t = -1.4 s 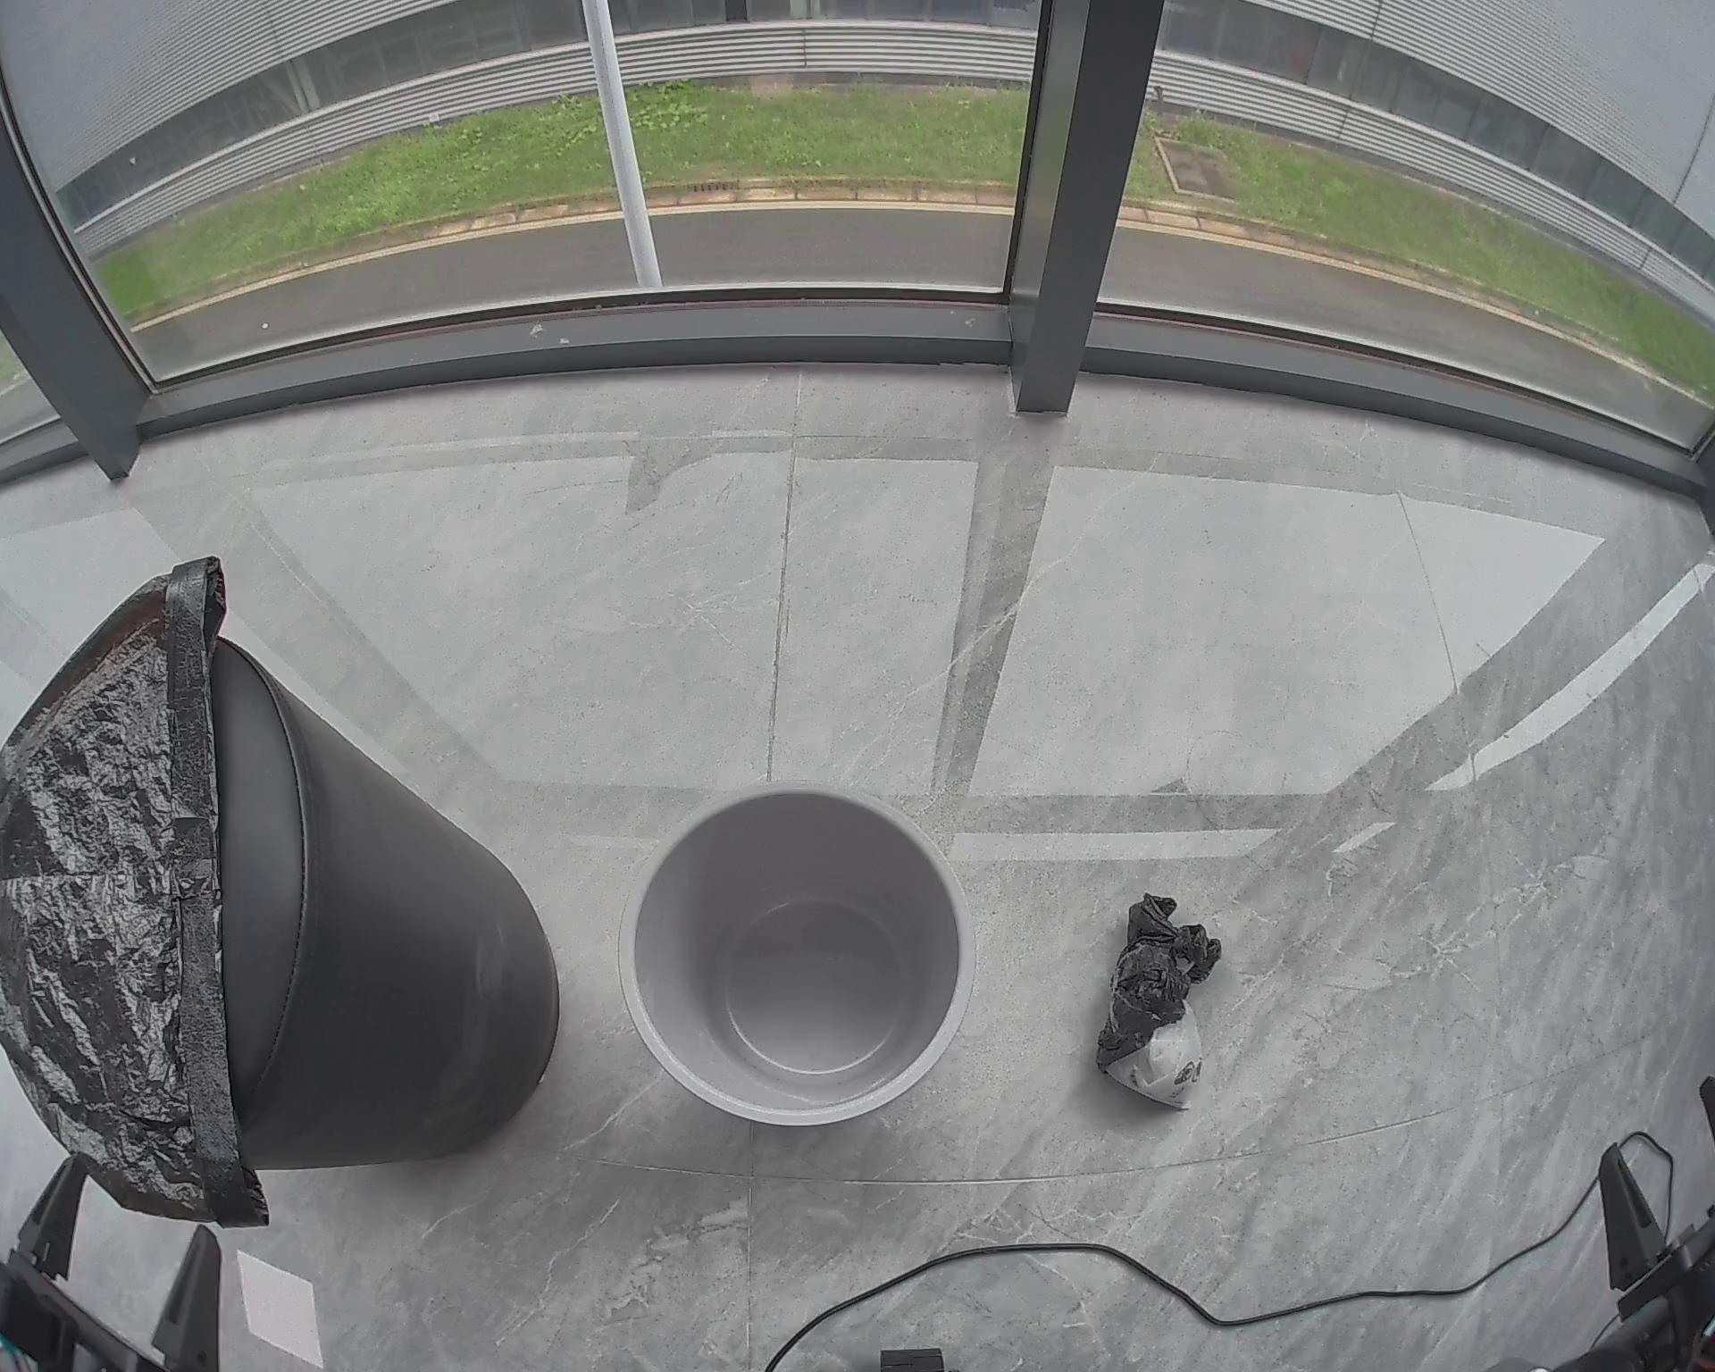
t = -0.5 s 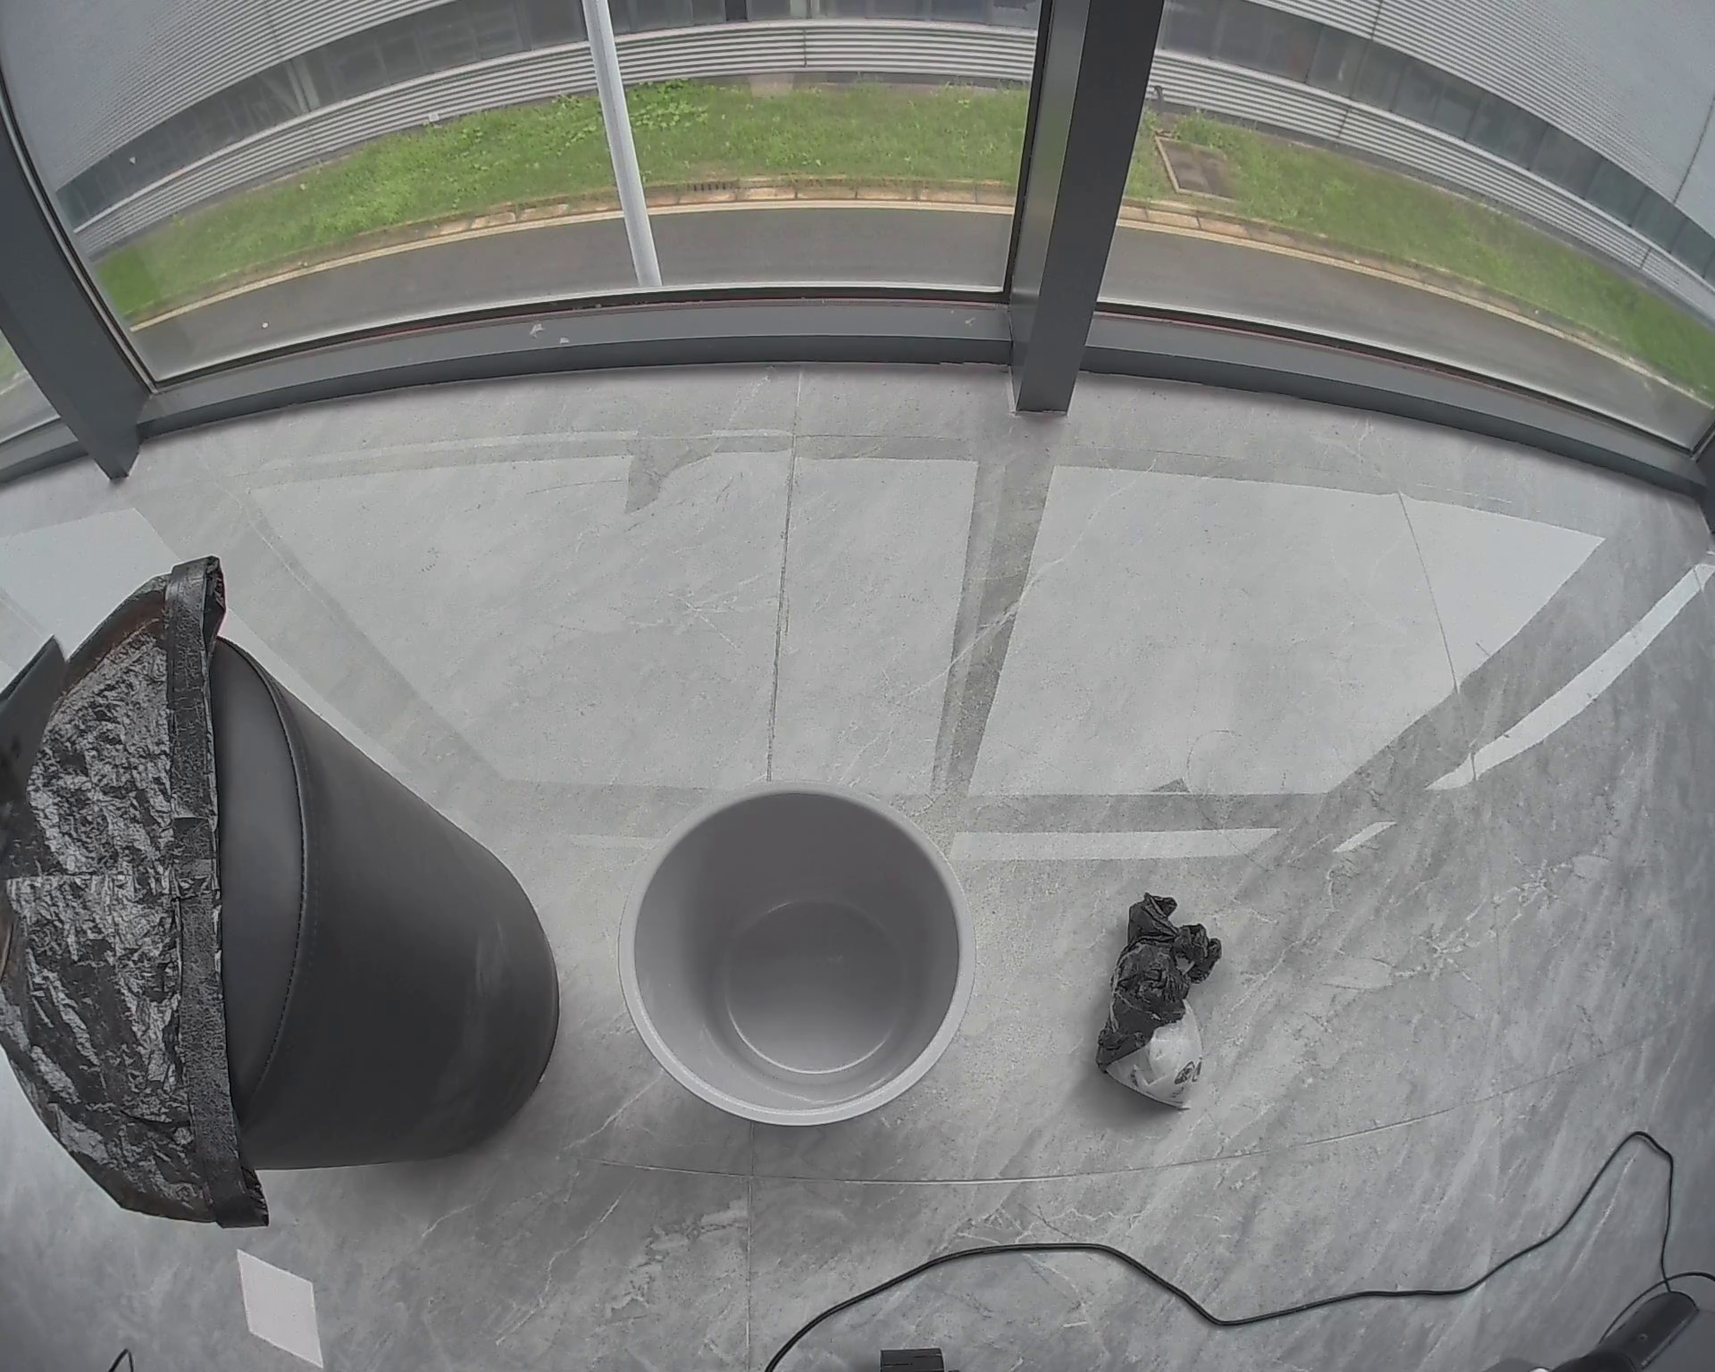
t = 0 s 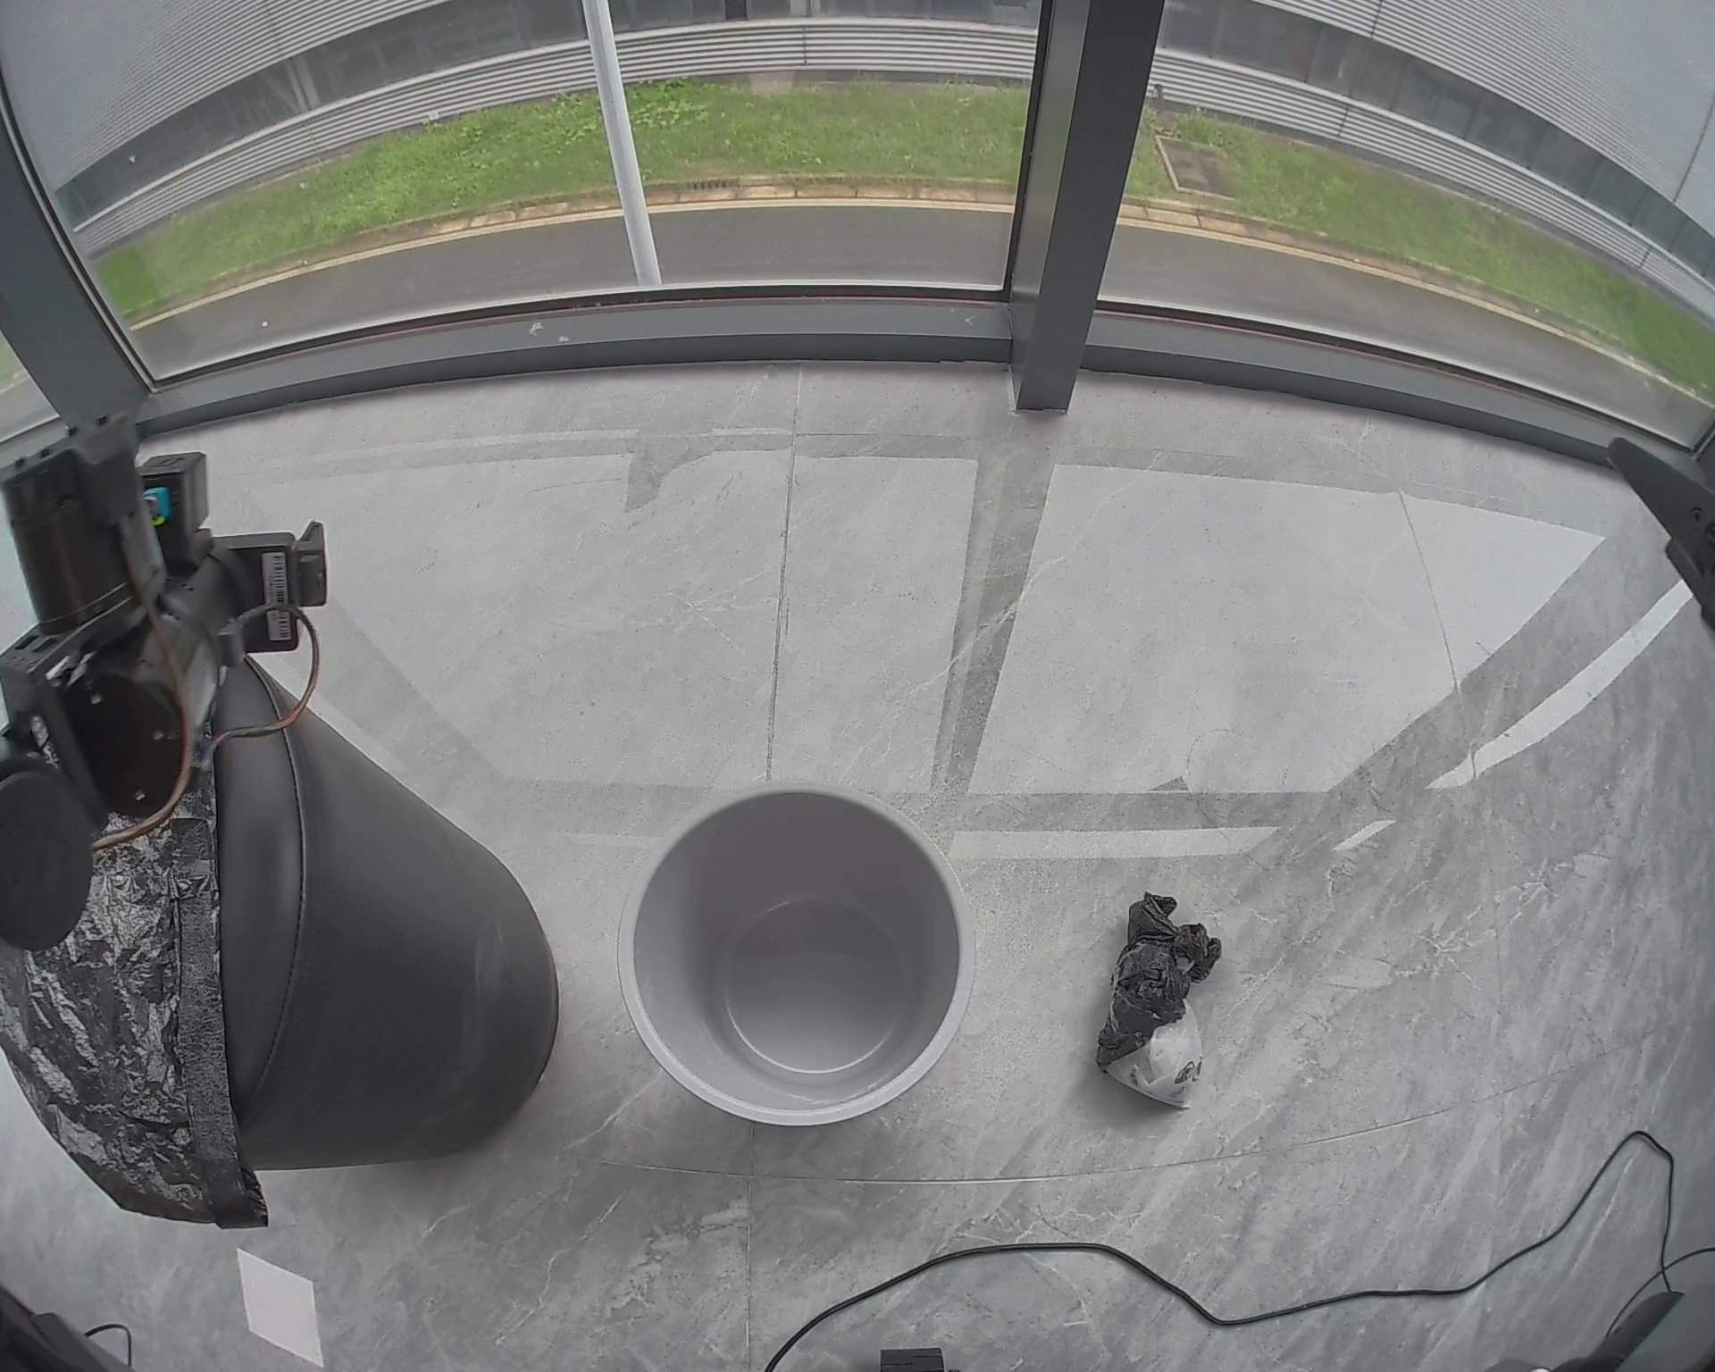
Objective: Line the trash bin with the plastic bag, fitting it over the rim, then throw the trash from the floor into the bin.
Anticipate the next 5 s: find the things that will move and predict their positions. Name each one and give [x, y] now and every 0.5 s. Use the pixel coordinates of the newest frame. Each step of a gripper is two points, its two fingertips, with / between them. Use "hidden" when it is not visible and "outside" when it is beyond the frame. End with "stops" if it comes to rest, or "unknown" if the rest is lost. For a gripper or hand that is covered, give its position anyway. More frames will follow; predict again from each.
black plastic bin liner: [118, 906] [118, 906] [118, 906] [118, 906] [118, 906] [118, 906] [118, 906] [113, 908] [130, 868] [239, 737] [414, 615]
robot's left gripper: [167, 537]/[317, 527] [164, 541]/[311, 525] [107, 621]/[251, 606] [94, 615]/[231, 595] [86, 616]/[221, 590] [80, 638]/[214, 615] [68, 643]/[197, 618] [132, 624]/[137, 623] [169, 552]/[175, 549] [341, 433]/[347, 426] [448, 159]/[451, 147]
robot's right gripper: [1618, 448]/[1673, 544] [1531, 483]/[1598, 573] [1521, 503]/[1589, 591] [1519, 510]/[1587, 598] [1508, 522]/[1578, 607] [1495, 537]/[1567, 620] [1488, 546]/[1562, 627] [1486, 548]/[1561, 629] [1490, 546]/[1563, 627] [1453, 578]/[1510, 644] [1264, 685]/[1300, 718]

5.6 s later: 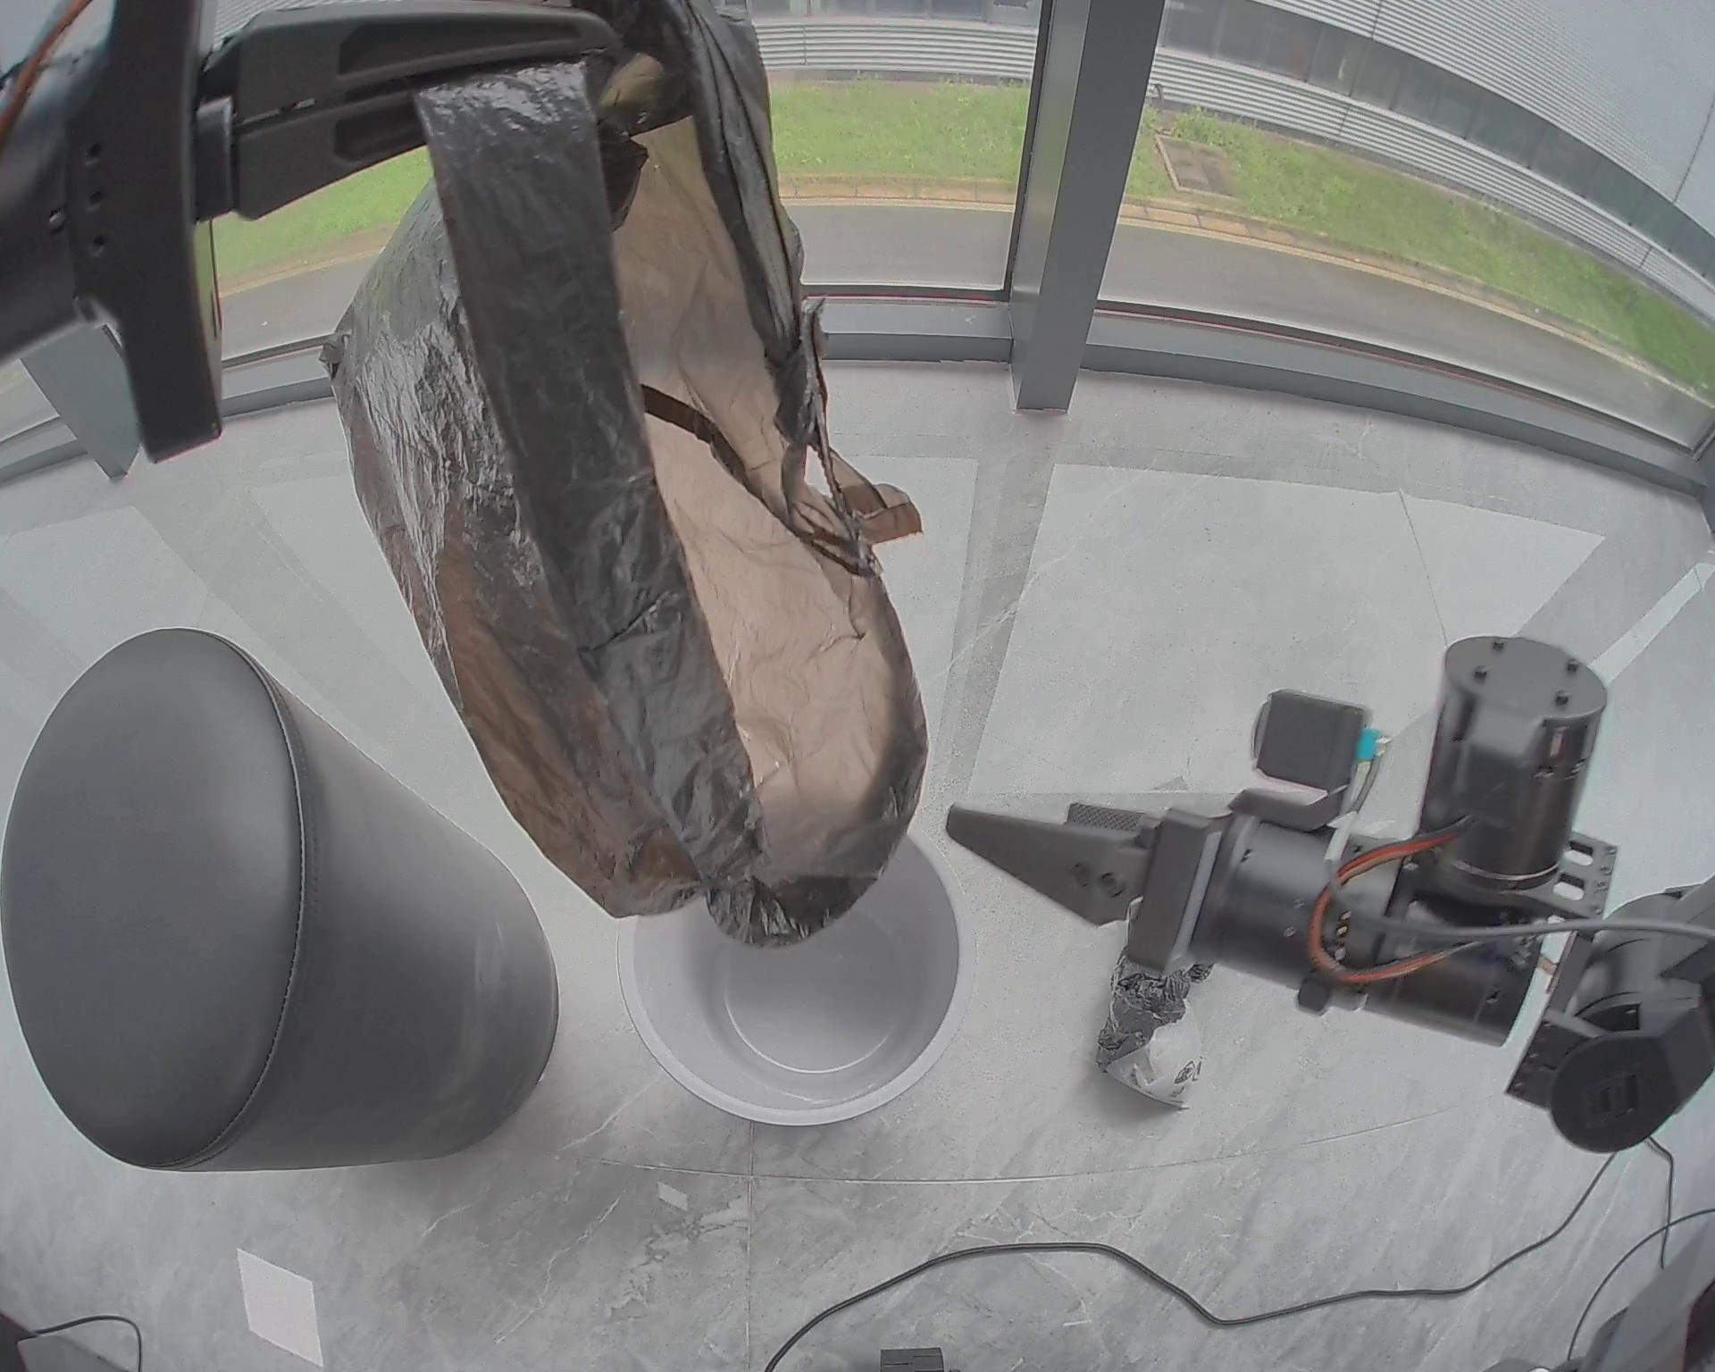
black plastic bin liner: [638, 477] [600, 472] [603, 464] [605, 481] [620, 496] [617, 508] [615, 575] [776, 718] [982, 854] [946, 878] [875, 879]
robot's left gripper: [600, 21]/[604, 2] [613, 3]/outside [606, 70]/[607, 44] [575, 80]/[576, 53] [662, 101]/[663, 73] [660, 78]/[661, 50] [647, 93]/[647, 65] [715, 435]/[716, 420] [829, 735]/[832, 726] [827, 779]/[831, 771] [743, 782]/[746, 775]
robot's right gripper: [956, 821]/[1072, 816] [756, 939]/[902, 912] [740, 890]/[888, 870] [755, 821]/[907, 815] [683, 849]/[845, 839] [728, 894]/[781, 893] [756, 928]/[762, 928] [872, 1032]/[877, 1031] [1054, 963]/[1057, 966] [986, 965]/[990, 968] [892, 961]/[895, 962]

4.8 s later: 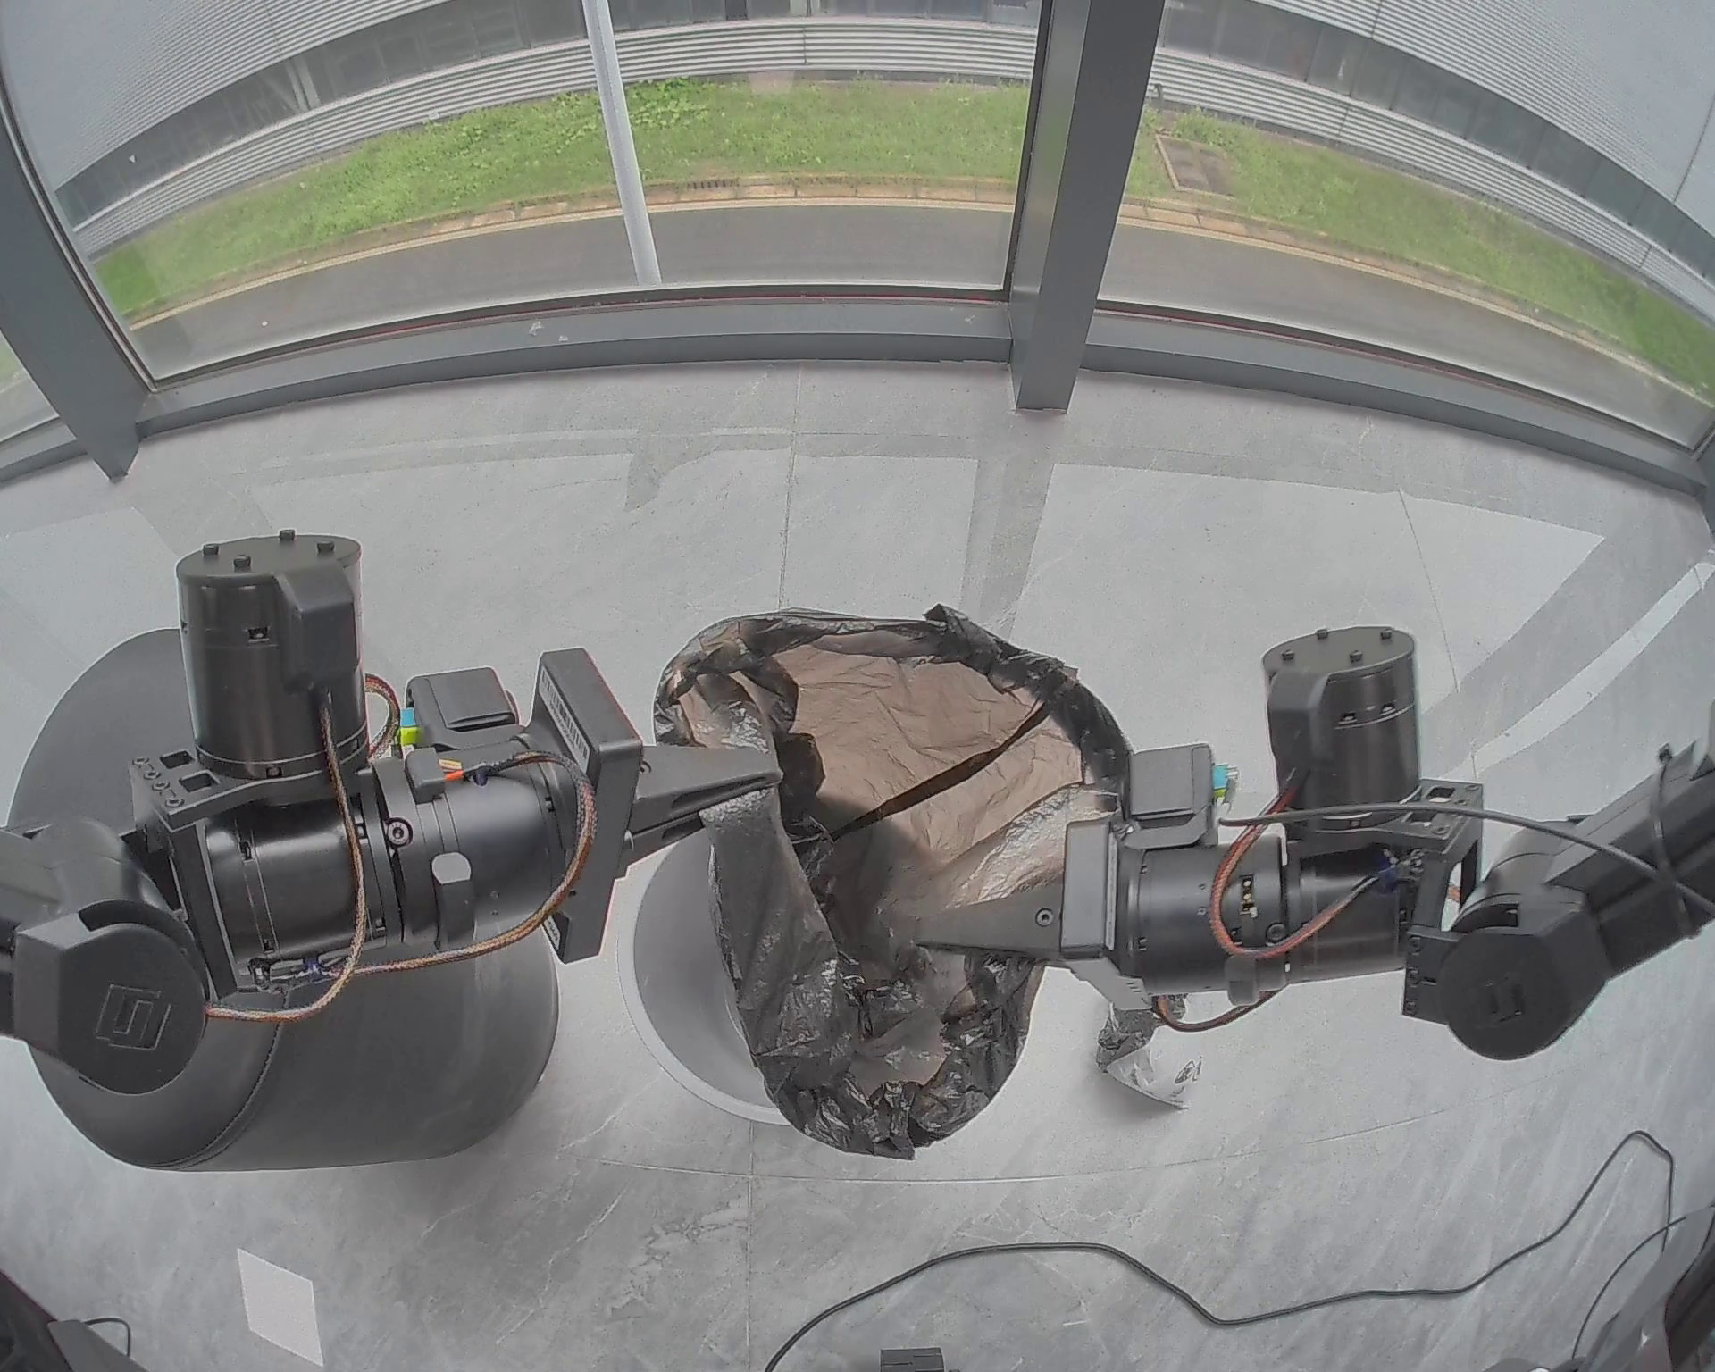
black plastic bin liner: [890, 857] [852, 911] [857, 989] [874, 997] [847, 982] [846, 972] stops
robot's left gripper: [771, 778]/[774, 770] [736, 818]/[738, 811] [731, 900]/[734, 894] [732, 946]/[735, 941] [686, 963]/[690, 959] [658, 973]/[663, 969] [669, 975]/[673, 972] [648, 973]/[652, 970] [646, 967]/[651, 964] [634, 965]/[639, 962] [631, 937]/[635, 934]
robot's right gripper: [921, 934]/[925, 936] [878, 993]/[882, 995] [898, 1086]/[901, 1086] [943, 1069]/[947, 1069] [919, 1027]/[923, 1027] [960, 982]/[964, 982] [968, 982]/[972, 981] [977, 971]/[981, 971] [996, 957]/[1000, 957] [1006, 965]/[1011, 965] [993, 970]/[997, 970]

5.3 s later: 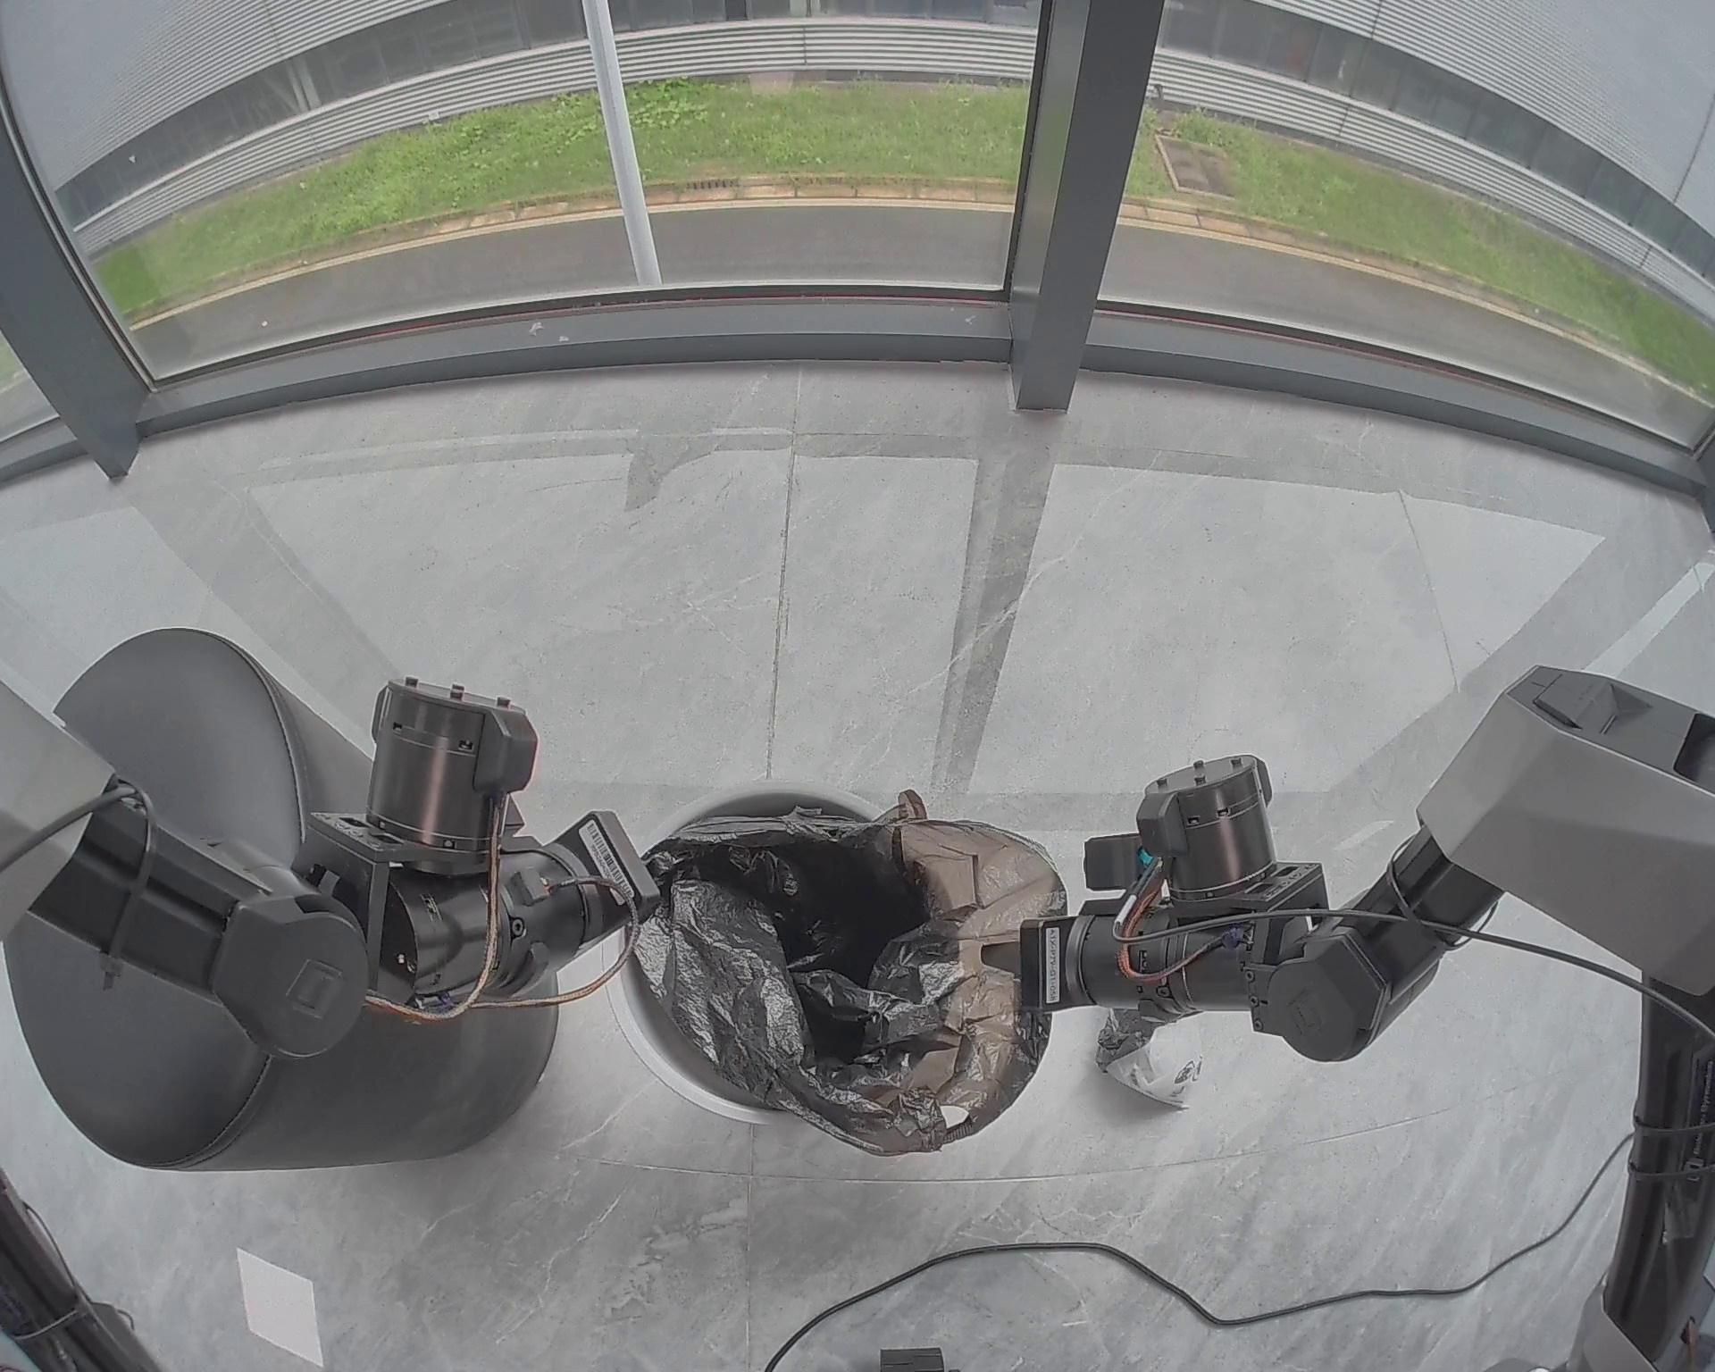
black plastic bin liner: [855, 970] [852, 965] [849, 964] [846, 964] [845, 963] [844, 962] [842, 960] [841, 959] [841, 959] [837, 944] [832, 890]
grey round trash bin: [788, 951] [794, 951] [794, 951] [788, 952] [783, 953] [780, 954] [780, 954] [780, 954] [780, 954] [780, 946] [781, 912]
robot's left gripper: [644, 892]/[649, 888] [715, 914]/[721, 910] [765, 910]/[769, 907] [760, 887]/[765, 884] [762, 849]/[767, 846] [752, 819]/[756, 816] [749, 827]/[753, 824] [749, 829]/[754, 826] [746, 818]/[751, 815] [738, 801]/[743, 799] [699, 780]/[703, 777]
robot's right gripper: [987, 955]/[991, 954] [986, 949]/[990, 949] [981, 938]/[986, 938] [981, 945]/[985, 944] [981, 947]/[985, 947] [979, 937]/[983, 936] [978, 942]/[982, 941] [927, 944]/[1027, 929] stops

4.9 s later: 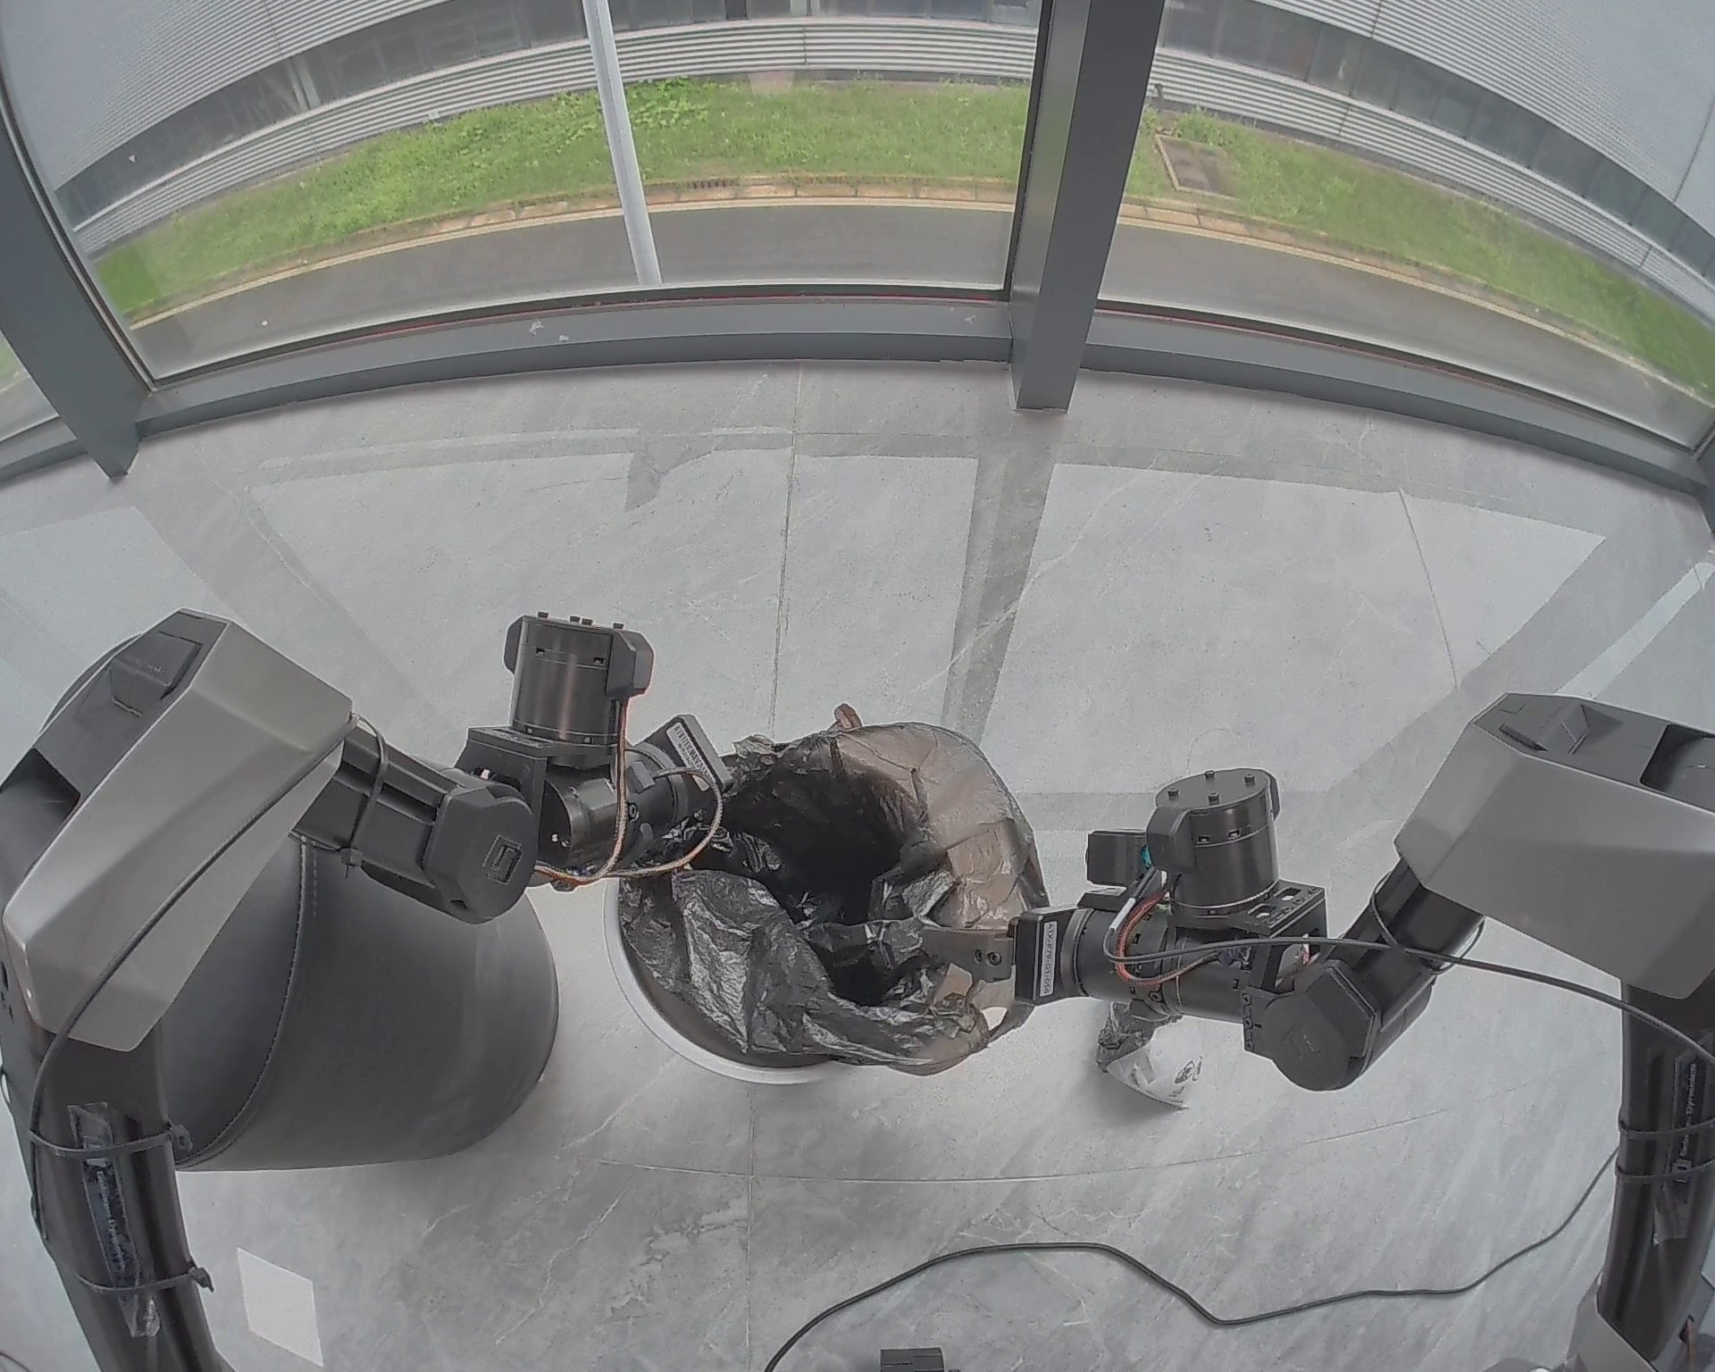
robot's left gripper: [700, 781]/[704, 778] [701, 775]/[706, 772] [702, 782]/[707, 779] [670, 766]/[674, 762] [667, 761]/[671, 758] [647, 747]/[652, 744] [664, 796]/[669, 792] [696, 894]/[701, 891] [750, 929]/[755, 927] [782, 983]/[788, 981] [836, 988]/[842, 987]
robot's right gripper: [931, 937]/[1033, 920] [931, 938]/[1032, 922] [930, 940]/[1032, 923] [930, 943]/[1032, 925] [931, 947]/[1033, 927] [931, 949]/[1032, 929] [930, 952]/[1032, 932] [865, 1030]/[974, 978] [885, 1006]/[993, 955] [903, 1007]/[1008, 962] [900, 1014]/[1004, 969]

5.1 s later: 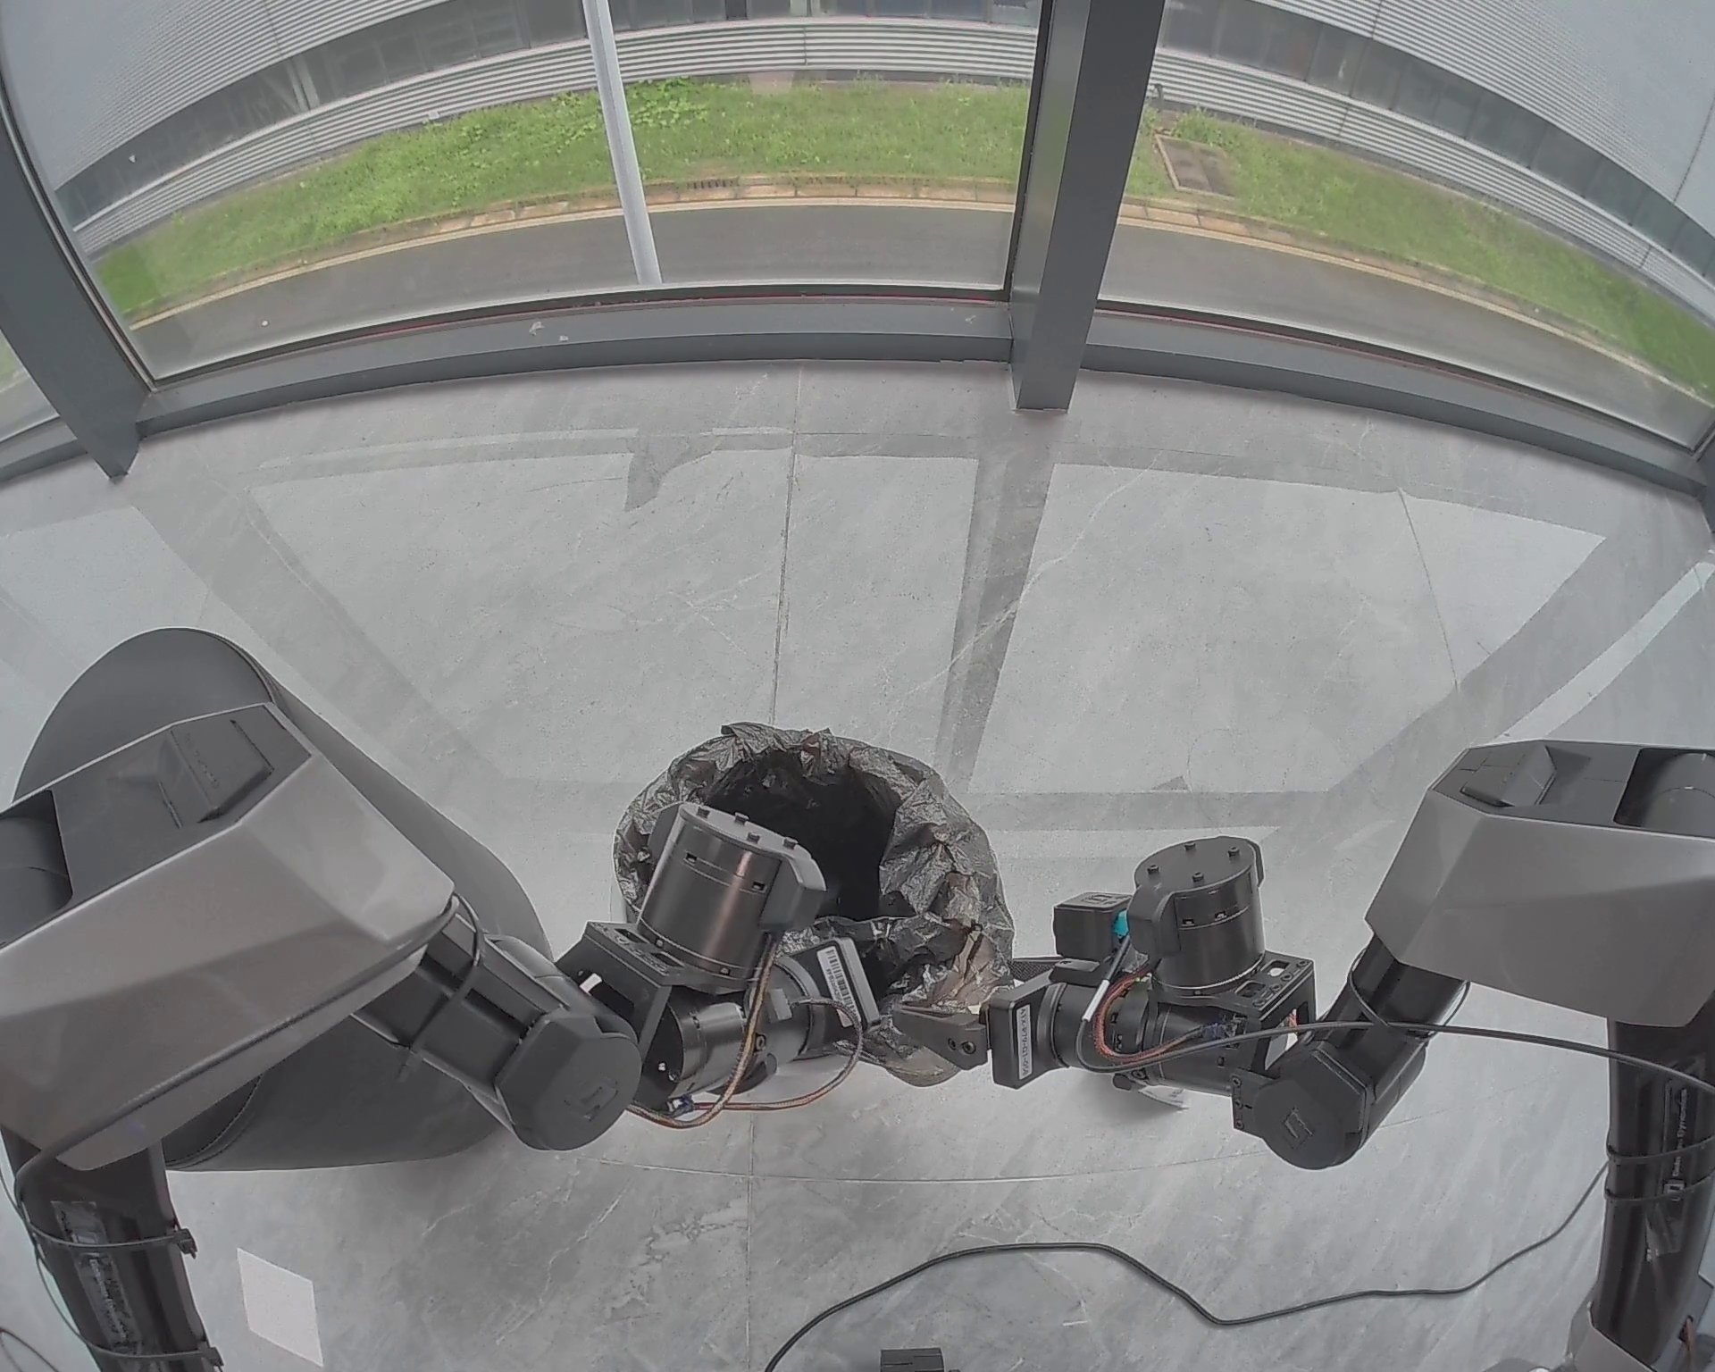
robot's left gripper: [842, 997]/[848, 995] [803, 959]/[809, 957] [699, 989]/[828, 919] [719, 1013]/[839, 930] [714, 1021]/[833, 940] [725, 1011]/[840, 932] [743, 1007]/[826, 951] [770, 992]/[775, 989] [717, 1088]/[722, 1085] [708, 1110]/[713, 1108] [719, 1077]/[724, 1074]

